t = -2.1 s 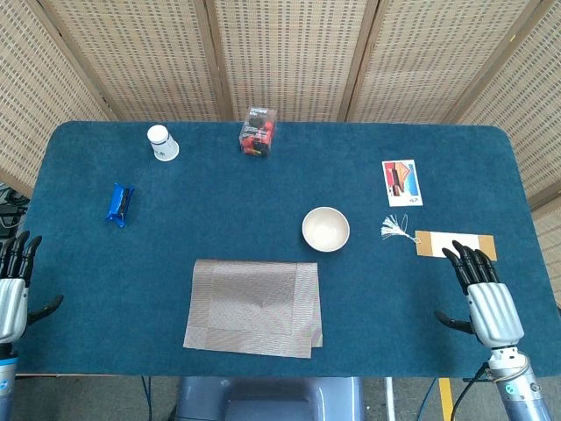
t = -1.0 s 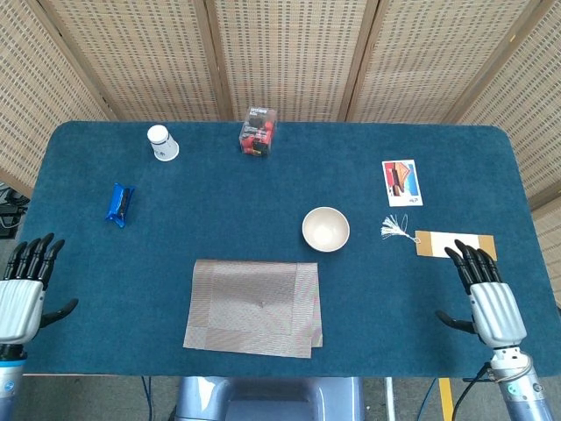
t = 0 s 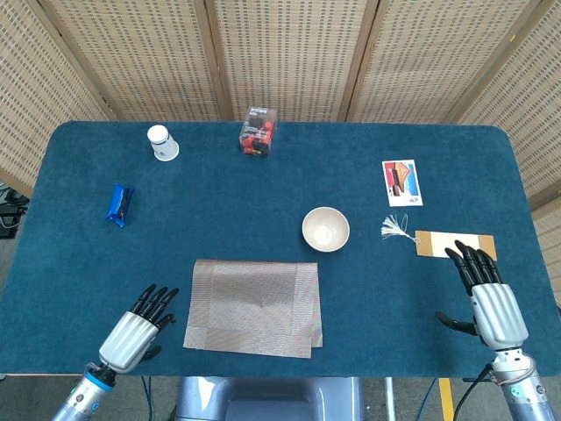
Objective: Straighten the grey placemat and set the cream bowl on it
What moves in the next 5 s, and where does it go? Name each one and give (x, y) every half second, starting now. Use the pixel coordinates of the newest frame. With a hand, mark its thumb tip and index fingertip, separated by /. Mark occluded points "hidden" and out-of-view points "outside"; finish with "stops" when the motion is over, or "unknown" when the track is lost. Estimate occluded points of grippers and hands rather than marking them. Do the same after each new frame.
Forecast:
grey placemat: (254, 308) (254, 308) (257, 305) (259, 303) (259, 303) (260, 303) (258, 303) (256, 299) (255, 291) (256, 272) (257, 269)
left robot hand: (160, 348)/(174, 317) (178, 346)/(191, 319) (188, 346)/(203, 324) (194, 344)/(207, 327) (197, 344)/(207, 328) (198, 342)/(207, 328) (195, 330)/(202, 316) (185, 278)/(188, 266) (189, 220)/(190, 209) (189, 198)/(188, 167) (165, 213)/(161, 163)
right robot hand: (437, 313)/(446, 249) (439, 313)/(449, 247) (439, 312)/(449, 247) (438, 313)/(448, 249) (438, 315)/(448, 249) (438, 316)/(449, 250) (438, 316)/(450, 250) (447, 310)/(462, 244) (460, 299)/(481, 233) (465, 294)/(487, 229) (462, 295)/(482, 230)

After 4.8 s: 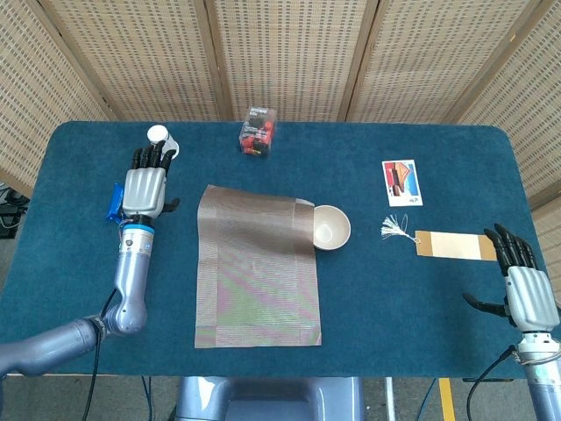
cream bowl: (327, 228) (327, 228) (327, 228) (327, 228) (327, 228) (327, 228) (327, 228) (327, 228) (333, 226) (337, 223) (359, 210)
left robot hand: (179, 200)/(174, 151) (145, 232)/(141, 182) (101, 285)/(95, 235) (85, 300)/(77, 250) (83, 300)/(73, 250) (82, 298)/(72, 248) (84, 296)/(73, 246) (86, 296)/(76, 246) stops
right robot hand: (464, 295)/(485, 230) (460, 295)/(478, 231) (452, 299)/(465, 236) (431, 307)/(431, 256) (380, 292)/(374, 252) (347, 274)/(337, 238) (338, 264)/(330, 233) (338, 261)/(334, 236) (339, 255)/(336, 240) (344, 250)/(340, 242) (367, 239)/(365, 230)

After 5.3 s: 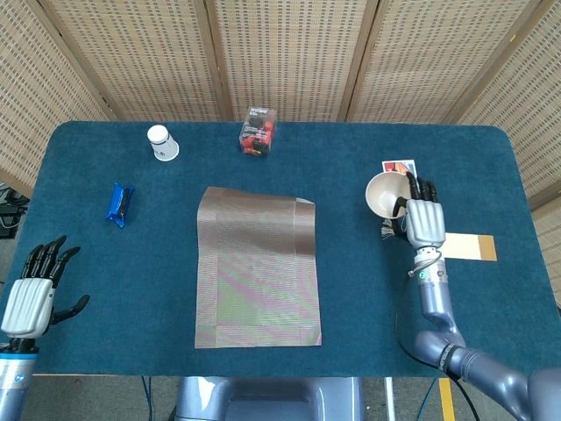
cream bowl: (389, 195) (411, 199) (403, 211) (405, 215) stops
left robot hand: (89, 296)/(80, 248) (90, 296)/(82, 248) (90, 297)/(82, 248) (91, 298)/(82, 250) (93, 300)/(86, 253) (94, 302)/(88, 255) (95, 303)/(89, 255) (97, 304)/(92, 257) stops
right robot hand: (394, 225)/(394, 215) (414, 226)/(415, 216) (409, 235)/(409, 218) (404, 254)/(401, 207) (361, 288)/(348, 232) (326, 326)/(298, 273) (315, 337)/(287, 288) (324, 344)/(295, 296) (325, 347)/(298, 298) (318, 345)/(292, 296) (312, 342)/(292, 306)

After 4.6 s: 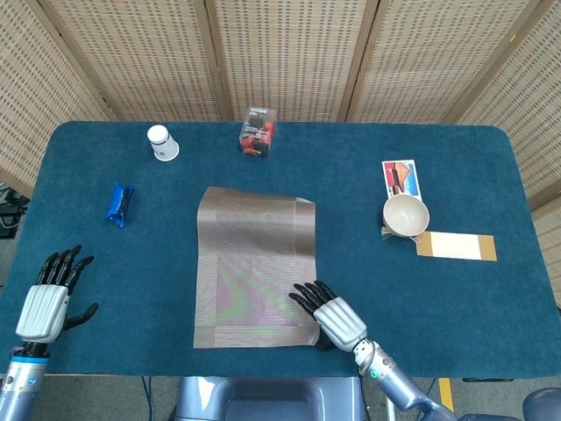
grey placemat: (256, 269) (254, 269) (253, 268) (253, 268) (254, 268) (258, 268) (285, 265) (325, 262) (346, 259) (352, 258) (352, 258)
left robot hand: (97, 304)/(93, 257) (98, 304)/(93, 257) (98, 304)/(94, 258) (98, 304)/(94, 258) (98, 304)/(94, 258) (98, 304)/(94, 258) (99, 305)/(95, 258) (100, 306)/(97, 259) (102, 305)/(98, 259) (107, 302)/(104, 254) (129, 283)/(131, 231)
right robot hand: (316, 345)/(290, 296) (311, 342)/(292, 309) (305, 339)/(294, 321) (300, 336)/(294, 324) (300, 336)/(297, 326) (311, 328)/(308, 319) (353, 301)/(352, 291) (404, 266)/(405, 257) (441, 255)/(453, 223) (466, 263)/(491, 202) (473, 281)/(502, 219)

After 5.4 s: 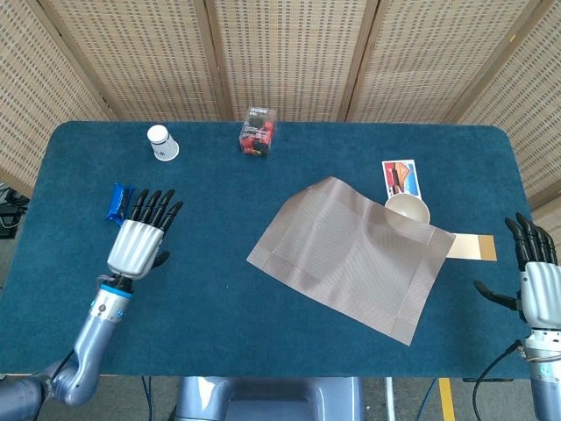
grey placemat: (352, 258) (352, 258) (352, 258) (352, 258) (355, 258) (355, 258) (344, 257) (326, 259) (296, 274) (280, 287) (274, 291)
left robot hand: (169, 253)/(182, 203) (210, 255)/(234, 206) (232, 259)/(257, 213) (252, 263)/(275, 222) (265, 259)/(283, 225) (272, 254)/(283, 231) (263, 248)/(270, 232) (245, 250)/(252, 235) (216, 291)/(224, 277) (204, 325)/(213, 312) (177, 329)/(194, 295)
right robot hand: (475, 282)/(506, 219) (487, 277)/(528, 214) (493, 275)/(536, 212) (497, 274)/(543, 210) (497, 274)/(543, 210) (494, 275)/(539, 211) (491, 277)/(534, 213) (487, 281)/(528, 217) (484, 283)/(522, 218) (479, 285)/(515, 221) (476, 286)/(508, 222)

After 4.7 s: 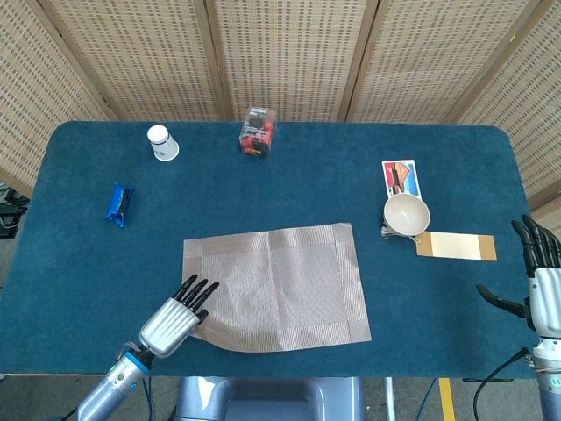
cream bowl: (406, 215) (406, 215) (406, 215) (406, 215) (406, 215) (406, 215) (406, 215) (406, 215) (408, 212) (401, 217) (363, 255)
left robot hand: (198, 326)/(207, 313) (163, 332)/(186, 282) (132, 317)/(141, 262) (128, 313)/(133, 257) (126, 310)/(129, 254) (128, 309)/(131, 254) (129, 308)/(133, 254) (130, 307)/(134, 254) (131, 308)/(135, 256) (131, 309)/(135, 257) (131, 315)/(137, 264)
right robot hand: (478, 286)/(512, 221) (474, 286)/(506, 222) (472, 262)/(486, 214) (440, 238)/(445, 197) (417, 244)/(419, 209) (415, 244)/(415, 212) (415, 240)/(418, 221) (413, 235)/(410, 220) (415, 230)/(415, 217) (407, 243)/(407, 232) (378, 271)/(377, 263)

